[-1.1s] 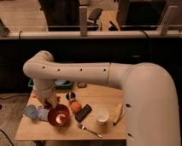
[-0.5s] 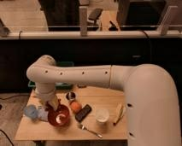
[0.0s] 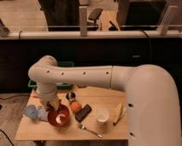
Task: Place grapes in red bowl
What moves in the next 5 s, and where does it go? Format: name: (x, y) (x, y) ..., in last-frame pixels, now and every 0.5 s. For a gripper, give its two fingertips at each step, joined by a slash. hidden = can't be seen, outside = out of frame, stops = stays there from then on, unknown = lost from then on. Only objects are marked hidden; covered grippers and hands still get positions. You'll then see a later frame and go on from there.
bunch of dark red grapes: (52, 106) (53, 108) (55, 114) (57, 116) stops
robot's right gripper: (51, 109)/(44, 108) (58, 109)/(37, 107) (60, 109)/(36, 107) (60, 109)/(36, 106) (61, 107)/(38, 105) stops

